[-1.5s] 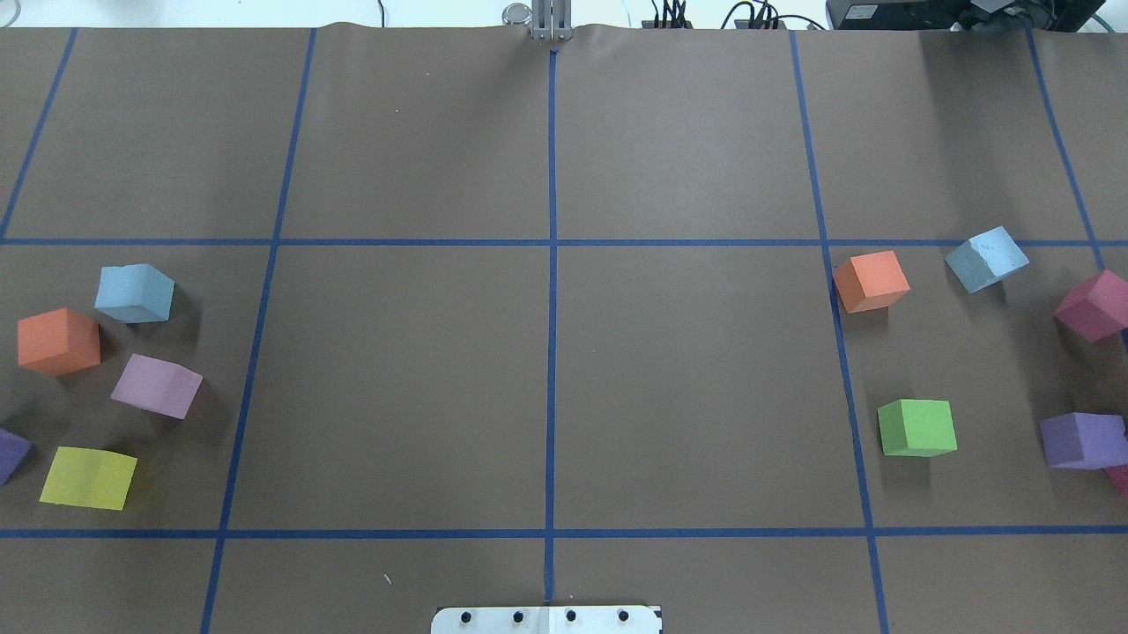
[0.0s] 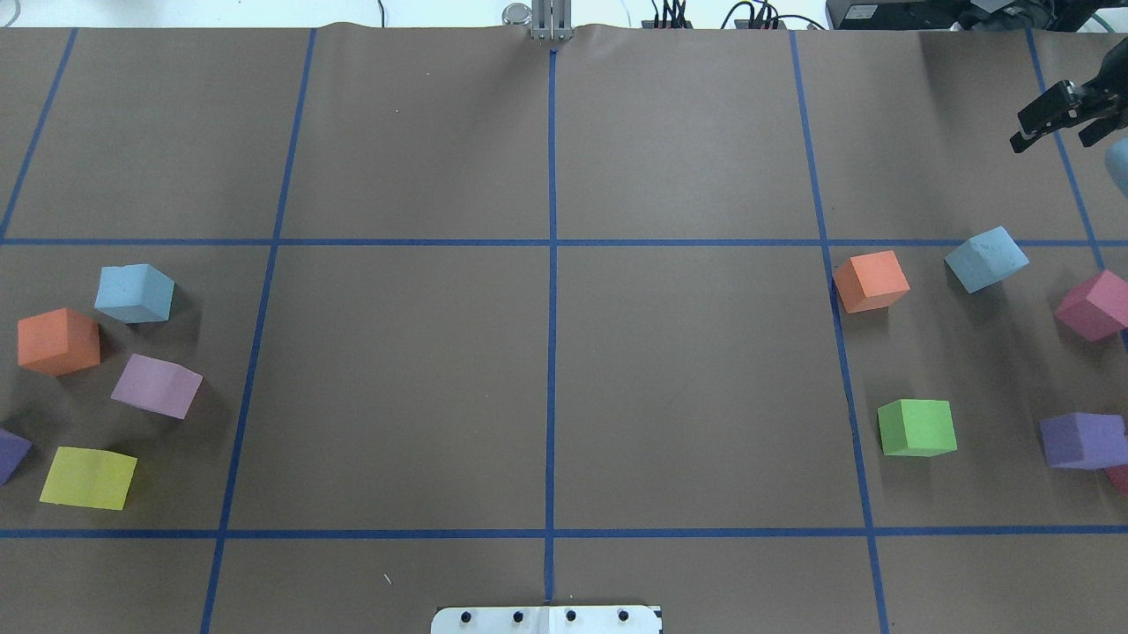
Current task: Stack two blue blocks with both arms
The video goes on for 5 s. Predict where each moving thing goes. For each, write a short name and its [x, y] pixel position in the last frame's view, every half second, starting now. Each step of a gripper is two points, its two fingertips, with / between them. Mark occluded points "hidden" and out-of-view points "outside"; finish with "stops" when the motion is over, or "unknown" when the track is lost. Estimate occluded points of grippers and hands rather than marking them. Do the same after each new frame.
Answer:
light blue block: [987, 259] [987, 259] [987, 259] [987, 259] [987, 259] [987, 259] [987, 259] [986, 259] [979, 242] [967, 208] [869, 162]
robot's left gripper: outside outside outside outside outside outside outside outside outside outside outside/[25, 185]
robot's right gripper: [1017, 145]/[1081, 138] [1023, 176]/[1083, 171] [1020, 211]/[1076, 200] [1000, 216]/[1056, 200] [968, 243]/[1022, 221] [958, 256]/[1011, 233] [965, 266]/[1017, 242] [965, 262]/[1007, 243] [967, 260]/[997, 246] [942, 190]/[973, 181] [848, 154]/[887, 149]

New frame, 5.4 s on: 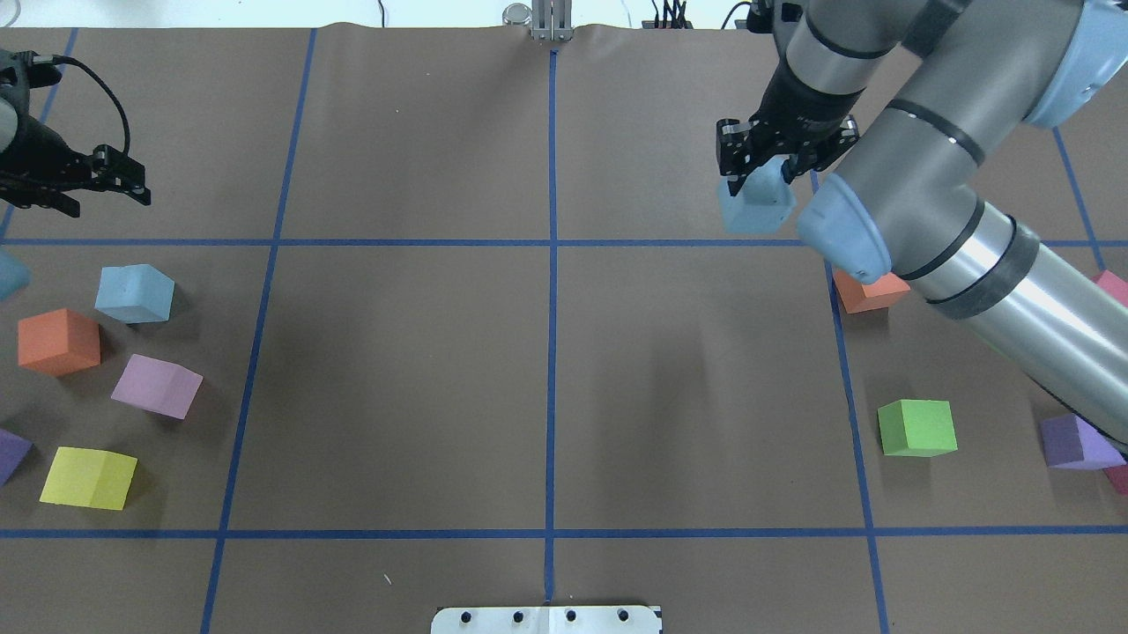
light blue block: [754, 195] [685, 249] [650, 300] [616, 340] [579, 336] [552, 336] [544, 333] [536, 330] stops
light blue block: [134, 292] [134, 292] [135, 292] [138, 292] [139, 292] [139, 292] [139, 292] [139, 292] [155, 290] [238, 284] [357, 277]
robot's left gripper: [72, 207]/[139, 197] [80, 239]/[145, 229] [89, 259]/[154, 251] [108, 274]/[172, 267] [110, 276]/[174, 269] [110, 275]/[175, 269] [110, 276]/[174, 270] [108, 286]/[172, 281] [125, 289]/[175, 286] [204, 247]/[248, 243] [336, 240]/[384, 231]
robot's right gripper: [737, 190]/[777, 187] [664, 241]/[704, 241] [631, 295]/[670, 295] [601, 329]/[639, 330] [565, 326]/[602, 328] [539, 326]/[575, 328] [515, 316]/[578, 321] [513, 308]/[580, 314] [567, 268]/[637, 275] [739, 159]/[812, 163] [945, 98]/[1018, 94]

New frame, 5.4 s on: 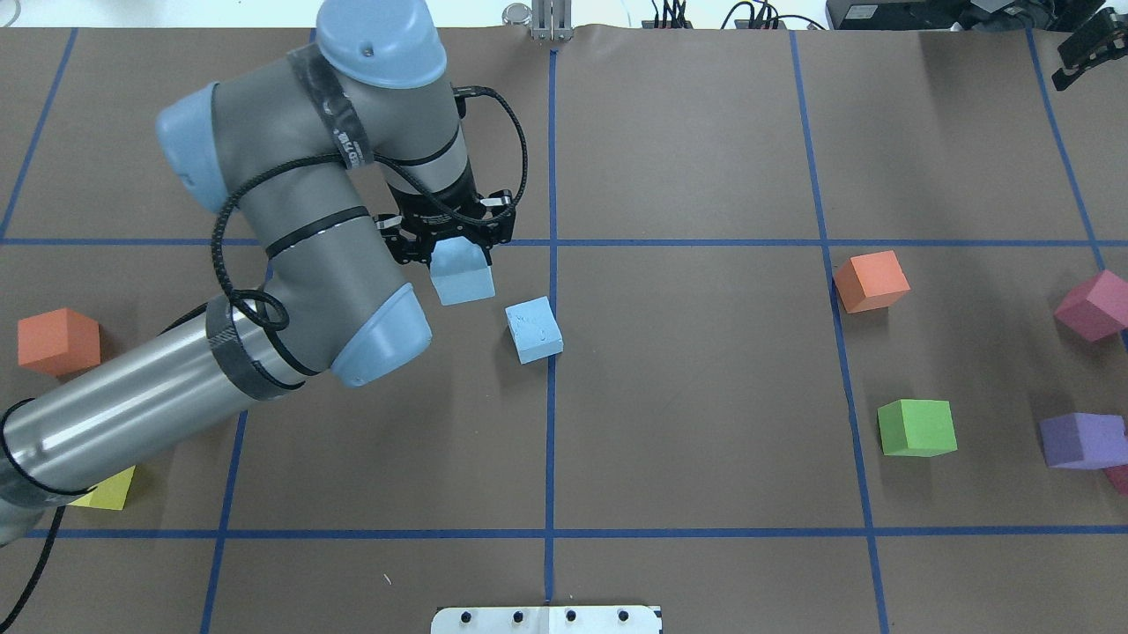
light blue block: [460, 271] [499, 283] [516, 295] [528, 305] stops
robot's left gripper: [435, 266]/[482, 257] [486, 277]/[530, 270] [502, 295]/[543, 288] [505, 298]/[547, 291] [498, 299]/[551, 289] [463, 286]/[532, 277] [305, 182]/[378, 182] [70, 88]/[148, 98] outside outside outside
robot's right gripper: [1057, 84]/outside [1088, 89]/outside [1087, 88]/outside [1084, 87]/outside [1081, 87]/outside [1079, 87]/outside [1079, 99]/outside [1081, 110]/outside [1089, 96]/outside [1091, 88]/outside [1100, 104]/outside

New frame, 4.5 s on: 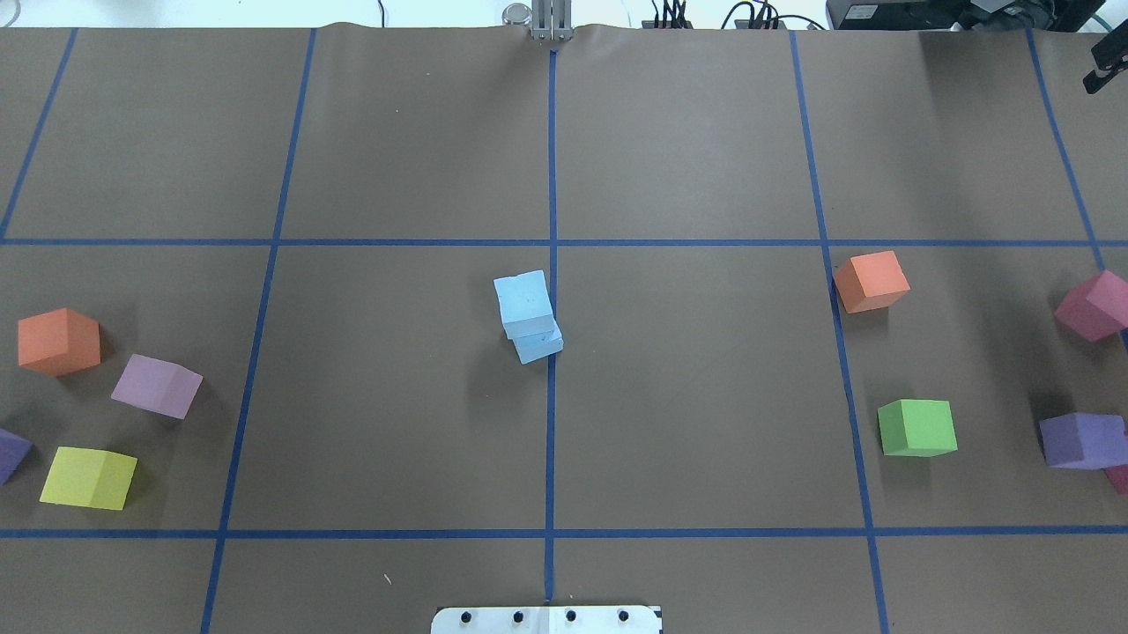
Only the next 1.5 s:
robot's right gripper: [1091, 88]/outside [1099, 102]/outside [1109, 118]/outside outside

